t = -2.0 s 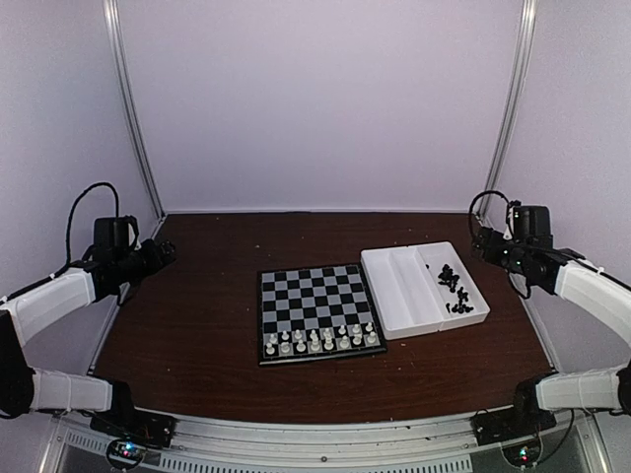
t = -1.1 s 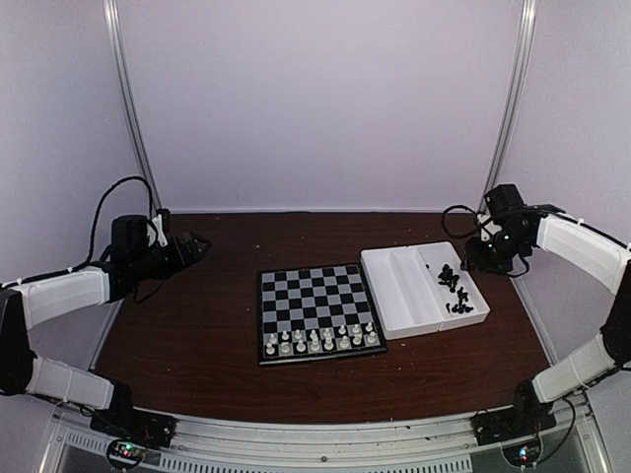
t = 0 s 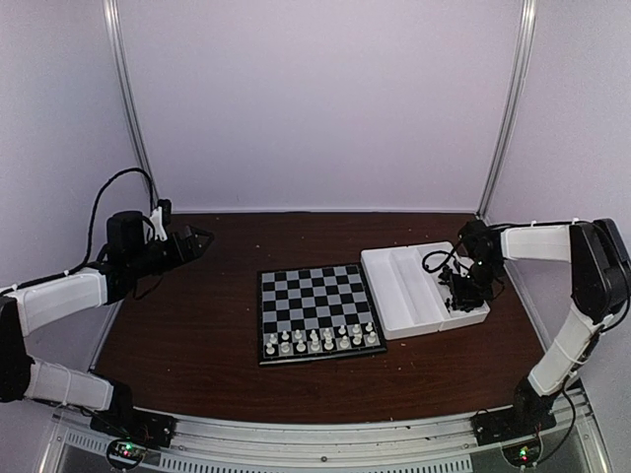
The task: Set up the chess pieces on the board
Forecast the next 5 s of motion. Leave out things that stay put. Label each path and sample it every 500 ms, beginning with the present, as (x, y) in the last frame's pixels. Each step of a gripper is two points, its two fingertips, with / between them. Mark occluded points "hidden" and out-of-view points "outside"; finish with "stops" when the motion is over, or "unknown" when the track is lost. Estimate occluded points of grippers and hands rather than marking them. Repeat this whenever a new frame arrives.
chessboard: (317, 313) (317, 313) (317, 313) (317, 313) (317, 313) (317, 313) (317, 313) (317, 313) (319, 320) (322, 340) (323, 346)
left gripper: (214, 236)/(210, 243) (214, 235)/(210, 243) (214, 235)/(210, 242) (214, 235)/(210, 242) (214, 235)/(210, 242) (229, 233)/(225, 240) (255, 236)/(249, 242) (276, 257)/(263, 265) (280, 268)/(262, 279) (274, 293)/(252, 304) (274, 299)/(250, 311)
right gripper: (454, 307)/(466, 309) (451, 301)/(463, 303) (447, 291)/(458, 295) (446, 295)/(456, 298) (446, 300)/(456, 302) (448, 297)/(458, 300) (449, 293)/(459, 296) (446, 290)/(456, 293) (438, 291)/(447, 294) (425, 316)/(434, 319) (418, 364)/(427, 367)

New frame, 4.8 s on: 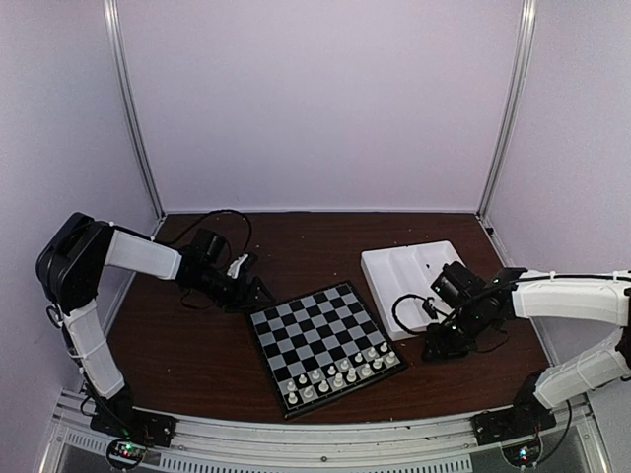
chessboard: (323, 346) (323, 346) (316, 343) (304, 341) (299, 342) (305, 344) stops
black chess piece: hidden (443, 283) (443, 283) hidden hidden hidden (448, 277) (448, 277) (448, 277) (447, 271) (447, 266)
left gripper: (274, 300)/(250, 311) (273, 299)/(250, 312) (269, 302)/(246, 314) (264, 308)/(246, 316) (266, 306)/(249, 314) (279, 302)/(260, 312) (277, 289)/(266, 296) (268, 279)/(261, 286) (259, 271)/(253, 281) stops
right gripper: (423, 357)/(432, 360) (409, 374)/(418, 378) (392, 364)/(401, 370) (382, 339)/(391, 343) (389, 317)/(398, 321) (428, 297)/(437, 301) (451, 291)/(460, 294) (451, 285)/(459, 287) (447, 276)/(454, 278) (446, 270)/(452, 272) (445, 264)/(451, 266)

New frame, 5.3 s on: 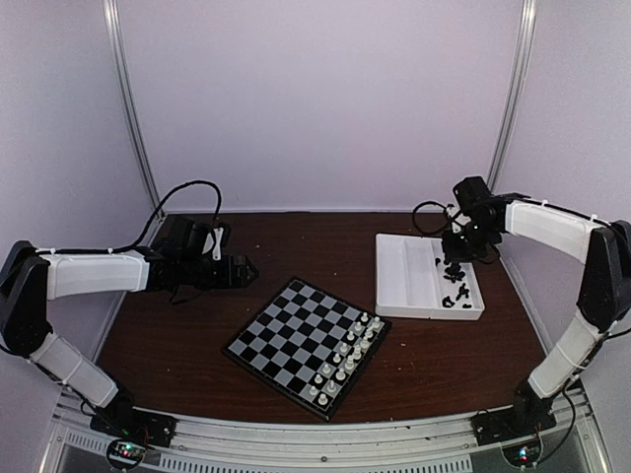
black chess piece: (447, 262) (372, 262) (333, 275) (319, 287) (317, 295) (317, 295) (317, 295) (317, 295) (317, 295) (325, 294) (330, 294)
left gripper: (258, 272)/(252, 282) (255, 276)/(249, 286) (251, 280)/(244, 290) (248, 282)/(241, 292) (247, 284)/(241, 294) (247, 285)/(240, 294) (247, 287)/(240, 296) (241, 307)/(234, 316) (231, 344)/(224, 352) (237, 351)/(229, 358) (252, 329)/(243, 337)
right gripper: (445, 260)/(451, 262) (370, 260)/(376, 264) (331, 273)/(337, 277) (316, 285)/(323, 289) (314, 292)/(321, 296) (314, 292)/(321, 296) (313, 292)/(321, 296) (327, 287)/(335, 292) (352, 282)/(360, 287) (351, 294)/(359, 299) (359, 293)/(368, 298)

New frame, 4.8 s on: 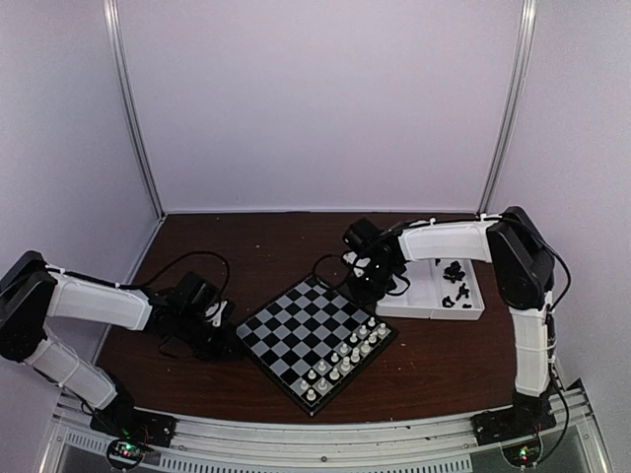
black chess piece: (330, 294) (330, 294) (330, 294) (330, 294) (330, 294) (330, 294) (309, 301) (276, 318) (252, 336) stops
left gripper: (245, 350)/(237, 357) (262, 298)/(254, 306) (302, 267)/(292, 275) (328, 275)/(318, 281) (339, 286)/(329, 290) (335, 292)/(327, 295) (313, 299)/(305, 303) (281, 316)/(273, 319) (257, 334)/(248, 338) (255, 338)/(246, 342) (253, 341)/(244, 346)
right gripper: (354, 300)/(363, 305) (368, 283)/(375, 288) (404, 279)/(409, 283) (434, 281)/(440, 287) (450, 284)/(457, 291) (452, 287)/(459, 294) (450, 287)/(457, 293) (444, 288)/(451, 294) (439, 289)/(446, 295) (436, 290)/(443, 297) (433, 291)/(440, 298)

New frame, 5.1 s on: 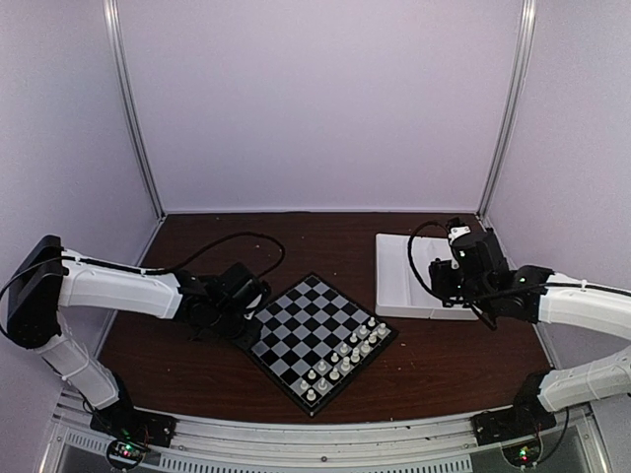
black chess pawn: (446, 303) (446, 303) (446, 303) (446, 303) (446, 303) (449, 272) (379, 270) (322, 298) (311, 318) (318, 319) (321, 319)
left gripper: (252, 342)/(244, 347) (263, 329)/(254, 335) (273, 315)/(264, 323) (283, 302)/(274, 311) (283, 302)/(274, 310) (284, 302)/(275, 310) (279, 301)/(270, 310) (250, 299)/(242, 308) (241, 301)/(234, 310) (254, 306)/(245, 314) (279, 312)/(268, 320)
right gripper: (433, 292)/(440, 299) (436, 294)/(443, 299) (439, 296)/(447, 300) (443, 299)/(451, 301) (443, 300)/(449, 302) (448, 270)/(454, 273) (377, 268)/(383, 271) (319, 296)/(326, 300) (308, 315)/(315, 318) (320, 309)/(328, 313) (357, 293)/(365, 298)

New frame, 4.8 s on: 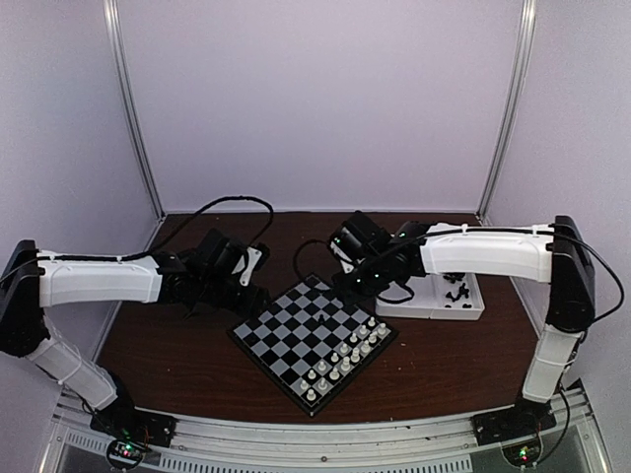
black chess pawn: (321, 319) (321, 319) (321, 319) (317, 322) (307, 323) (282, 331) (265, 339) (260, 340) stops
left gripper: (265, 309)/(254, 318) (300, 315)/(290, 324) (324, 318)/(314, 326) (321, 320)/(312, 326) (311, 321)/(303, 326) (287, 329)/(279, 334) (270, 337)/(261, 342) (265, 338)/(256, 343) stops
right gripper: (336, 299)/(345, 304) (389, 284)/(396, 289) (425, 277)/(430, 282) (424, 278)/(429, 283) stops

